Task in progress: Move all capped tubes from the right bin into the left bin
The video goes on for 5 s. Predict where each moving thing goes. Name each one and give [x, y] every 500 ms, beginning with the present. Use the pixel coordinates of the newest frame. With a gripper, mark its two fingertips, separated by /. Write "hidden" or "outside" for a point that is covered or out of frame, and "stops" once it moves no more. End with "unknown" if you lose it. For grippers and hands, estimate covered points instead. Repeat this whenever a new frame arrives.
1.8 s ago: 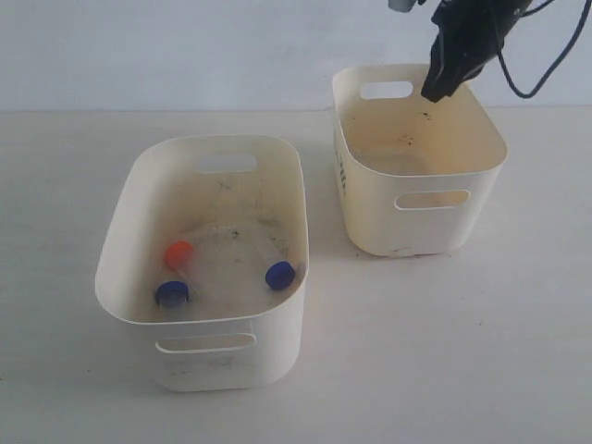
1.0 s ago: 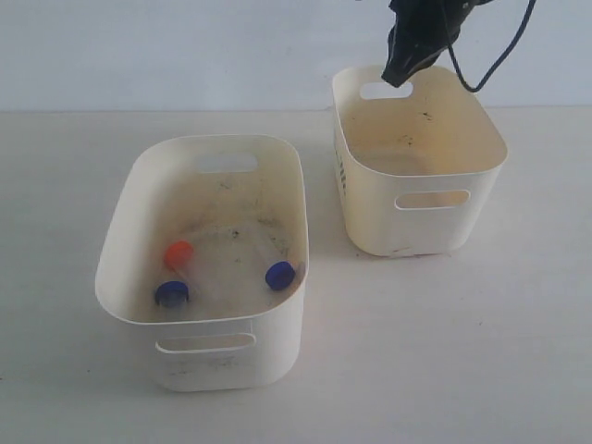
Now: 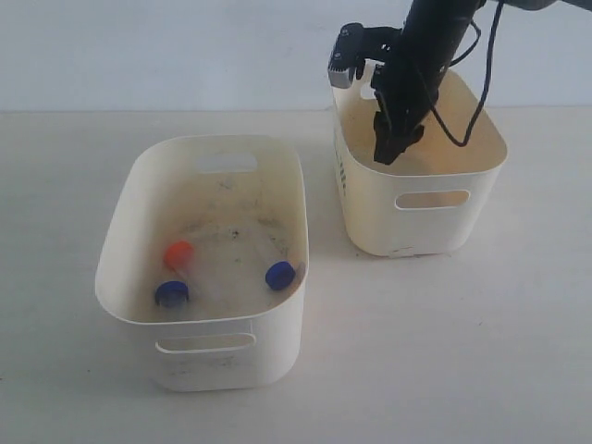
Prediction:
cream bin with black markings: [417, 160] [417, 160] [417, 160] [416, 158] [413, 157] [411, 159] [408, 161] [408, 158] [407, 153] [405, 149] [406, 155]
robot's right gripper: [380, 161]/[385, 131] [375, 184]/[381, 148] [400, 188]/[405, 157] [404, 220]/[408, 182] [411, 228]/[413, 189] [419, 235]/[421, 208] [420, 232]/[422, 214] [420, 231]/[422, 215] [419, 205]/[421, 188] [402, 195]/[406, 179] [414, 207]/[419, 191]

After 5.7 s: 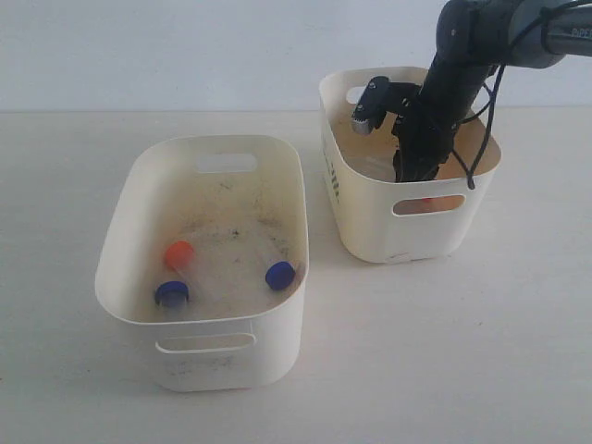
clear tube with orange cap: [407, 189] [409, 92] [322, 95] [212, 124] [218, 193] [231, 269] [234, 284] stops
robot's right gripper: [402, 190]/[408, 174] [400, 99]/[410, 78] [323, 50]/[342, 46] [194, 130]/[221, 127] [165, 189]/[223, 189] [182, 144]/[183, 144] [177, 120]/[177, 120] [163, 102]/[164, 102] outside [342, 92]/[342, 92] [449, 173]/[450, 173]

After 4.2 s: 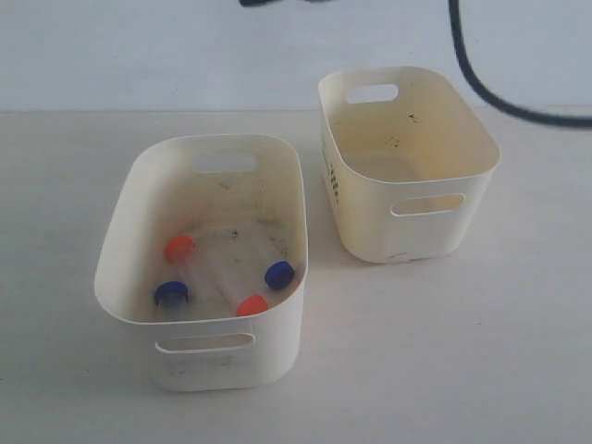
robot's right gripper: outside [395, 156]/[395, 156] [510, 158]/[511, 157] outside outside outside outside outside stops

